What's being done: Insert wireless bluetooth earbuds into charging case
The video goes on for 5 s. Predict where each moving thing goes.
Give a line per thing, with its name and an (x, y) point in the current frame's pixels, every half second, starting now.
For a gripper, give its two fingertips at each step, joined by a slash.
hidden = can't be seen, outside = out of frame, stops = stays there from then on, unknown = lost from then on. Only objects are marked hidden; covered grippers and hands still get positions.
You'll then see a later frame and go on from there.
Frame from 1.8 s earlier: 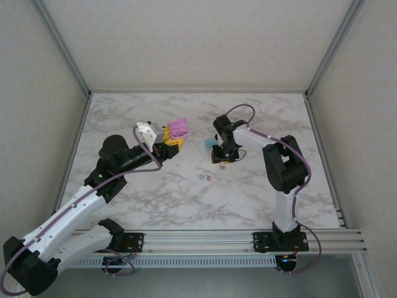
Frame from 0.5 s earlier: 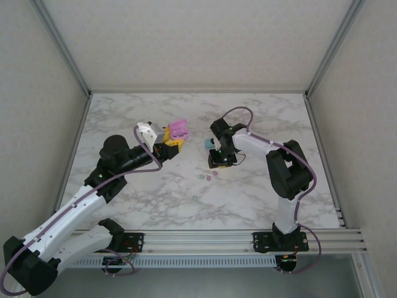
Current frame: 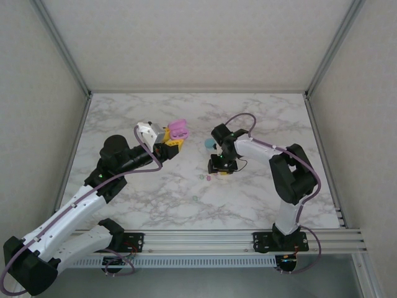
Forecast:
pink earbud: (215, 173) hidden hidden hidden hidden hidden (212, 171) (213, 172) (213, 171) (210, 165) (204, 151)
robot's right gripper: (211, 172)/(220, 172) (205, 172)/(214, 173) (206, 174)/(214, 176) (208, 174)/(217, 175) (206, 169)/(214, 170) (207, 167)/(213, 168) (207, 168)/(214, 168) (209, 170)/(214, 169) (210, 171)/(214, 170) (206, 164)/(210, 164) (196, 141)/(198, 143)

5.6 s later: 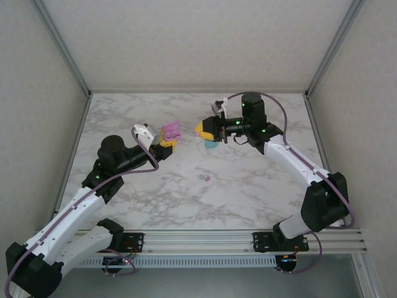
pink charging case: (172, 131) (176, 133) (178, 135) stops
pink earbud: (198, 134) (188, 137) (185, 138) stops
robot's left gripper: (170, 134)/(175, 141) (175, 137)/(179, 144) (177, 138)/(181, 146) stops
robot's right gripper: (195, 130)/(196, 132) (186, 132)/(187, 133) stops

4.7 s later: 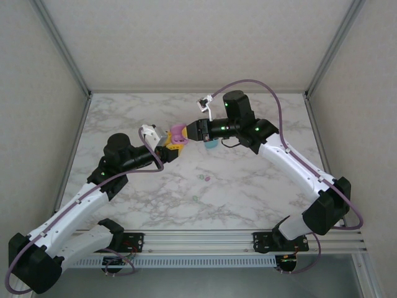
pink charging case: (179, 134) (180, 134) (180, 135) (180, 134) (180, 133) (180, 133) (179, 132) (172, 132) (167, 132) stops
pink earbud: (184, 138) (186, 138) (187, 138) (186, 137) (186, 137) (185, 138) (184, 137) (176, 137) stops
robot's left gripper: (178, 138)/(183, 145) (179, 138)/(183, 146) (179, 138)/(183, 146) (179, 138)/(183, 145) (179, 137)/(183, 144) (179, 137)/(183, 144) (179, 136)/(183, 143) (171, 134)/(176, 141) (165, 135)/(171, 142) stops
robot's right gripper: (182, 132)/(185, 132) (184, 132)/(188, 131) (185, 131)/(187, 131) (184, 131)/(186, 130) (183, 130)/(185, 129) (183, 131)/(187, 130) (190, 131)/(197, 129) (216, 147)/(224, 149) (205, 176)/(213, 177) (206, 174)/(213, 174) (216, 181)/(223, 181)

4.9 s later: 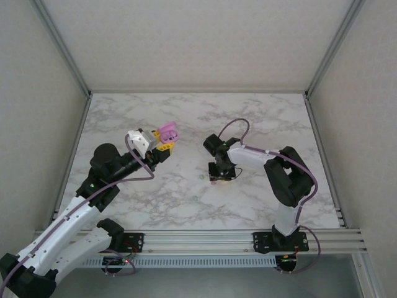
pink earbud: (213, 182) (214, 183) (215, 184) (214, 185) (213, 186) (212, 188) (209, 187) (207, 185) stops
robot's right gripper: (213, 179)/(220, 178) (222, 182)/(228, 181) (211, 177)/(219, 177) (202, 185)/(209, 184) (200, 186)/(206, 184) (207, 186)/(215, 186) (203, 185)/(210, 186) (201, 183)/(208, 184) stops

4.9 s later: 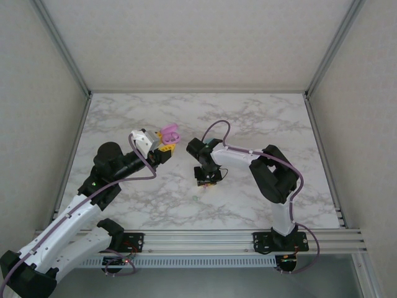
pink charging case: (171, 134) (172, 134) (178, 135) (182, 136) (182, 138) stops
pink earbud: (176, 138) (177, 138) (183, 139) hidden (186, 143) (186, 143) (186, 143) (187, 142) (189, 142) hidden hidden
pink earbud: (205, 186) hidden (192, 136) (183, 137) (177, 139) (178, 141) (179, 142) (179, 140) (181, 141) hidden hidden
robot's left gripper: (169, 137)/(174, 144) (169, 137)/(174, 144) (177, 138)/(181, 145) (181, 140)/(185, 147) (182, 140)/(186, 148) (182, 140)/(186, 147) (182, 140)/(186, 148) (182, 139)/(187, 146) stops
robot's right gripper: (202, 184)/(206, 184) (201, 176)/(205, 176) (199, 140)/(201, 141) (181, 135)/(184, 135) (177, 136)/(179, 137) (176, 136)/(180, 136) (178, 135)/(183, 136) (179, 133)/(184, 133) (197, 119)/(204, 119) (184, 125)/(193, 128) (183, 132)/(188, 137)

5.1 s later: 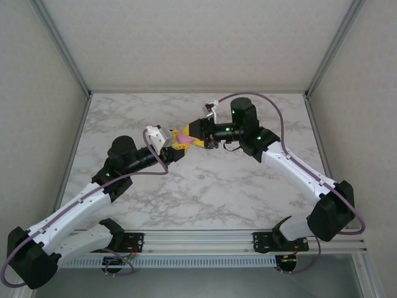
pink charging case: (185, 137) (187, 136) (202, 141) (231, 156) stops
mint green charging case: hidden hidden hidden hidden hidden (128, 160) (128, 160) (128, 160) (127, 160) (144, 154) (174, 146)
robot's left gripper: (184, 136)/(188, 144) (185, 135)/(190, 143) (182, 132)/(191, 146) (170, 131)/(182, 144) (149, 133)/(166, 139) (130, 145)/(147, 146) (125, 156)/(141, 157) (123, 162)/(137, 164) (123, 163)/(134, 164) (132, 158)/(139, 159) (170, 147)/(173, 154)
robot's right gripper: (183, 133)/(187, 138) (186, 134)/(188, 137) (203, 133)/(205, 135) (230, 155)/(233, 158) (228, 150)/(233, 154) (235, 149)/(246, 153) (239, 144)/(251, 148) (239, 146)/(251, 150) (239, 148)/(252, 152) (238, 148)/(249, 153) (225, 138)/(233, 144)

